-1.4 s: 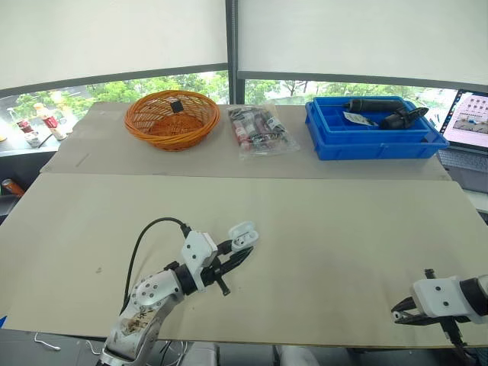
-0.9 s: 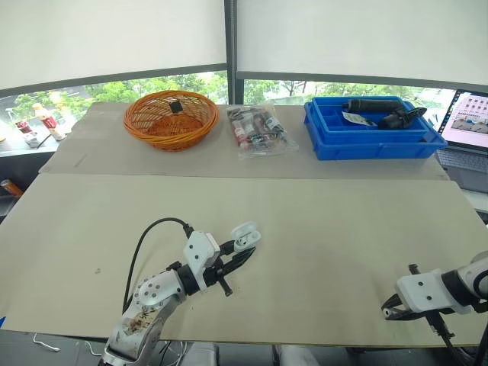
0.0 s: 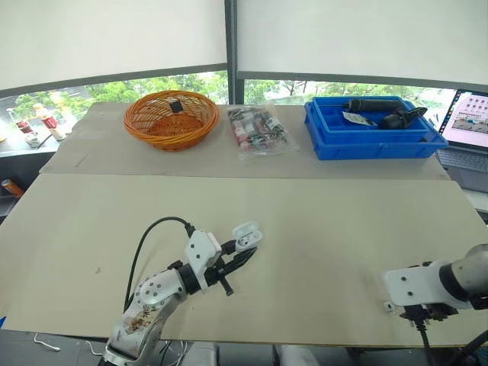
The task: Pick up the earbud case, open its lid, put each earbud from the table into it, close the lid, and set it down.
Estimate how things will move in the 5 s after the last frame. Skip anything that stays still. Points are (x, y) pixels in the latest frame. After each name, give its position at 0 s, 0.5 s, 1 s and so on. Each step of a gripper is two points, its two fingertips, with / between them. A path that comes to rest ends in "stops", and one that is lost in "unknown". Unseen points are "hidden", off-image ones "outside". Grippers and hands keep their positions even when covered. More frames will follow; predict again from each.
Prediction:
white earbud case: (247, 236) (248, 237) (249, 235) (257, 226) (267, 217) (269, 216) (268, 218) (281, 232) (294, 246) (299, 253) (290, 256)
white earbud: (388, 307) hidden hidden hidden hidden hidden (274, 217) (287, 232) (301, 249) hidden hidden
white earbud: (242, 242) (244, 242) (245, 241) (252, 232) (262, 221) (264, 221) (263, 222) (275, 234) (287, 248) hidden hidden
left gripper: (247, 240)/(258, 247) (248, 241)/(259, 247) (249, 239)/(260, 246) (257, 230)/(266, 237) (267, 221)/(277, 228) (269, 220)/(278, 227) (268, 221)/(278, 229) (280, 235)/(288, 245) (293, 248)/(300, 261) (297, 252)/(305, 265) (281, 245)/(288, 262)
right gripper: (389, 302)/(392, 313) (387, 299)/(388, 308) (380, 289)/(381, 298) (339, 247)/(337, 255) (288, 202)/(281, 208) (277, 203)/(270, 210) (274, 206)/(268, 215) (320, 202)/(312, 210) (318, 220)/(314, 224) (308, 250)/(306, 253) (315, 257)/(313, 260)

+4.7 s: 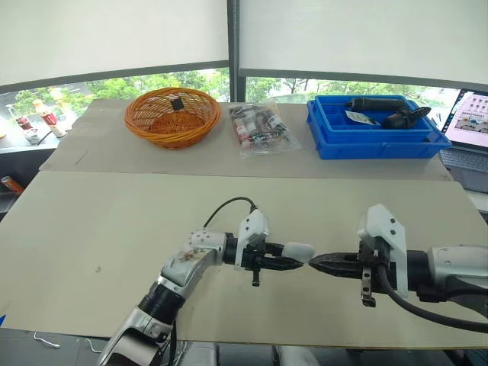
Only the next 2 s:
white earbud case: (298, 253) (284, 258) (277, 262) stops
left gripper: (297, 252)/(304, 264) (270, 240)/(277, 260) (241, 233)/(246, 261) (222, 239)/(224, 274) (223, 247)/(223, 285)
right gripper: (310, 261)/(308, 264) (319, 254)/(316, 258) (330, 243)/(323, 261) (337, 237)/(327, 276) (335, 242)/(327, 284)

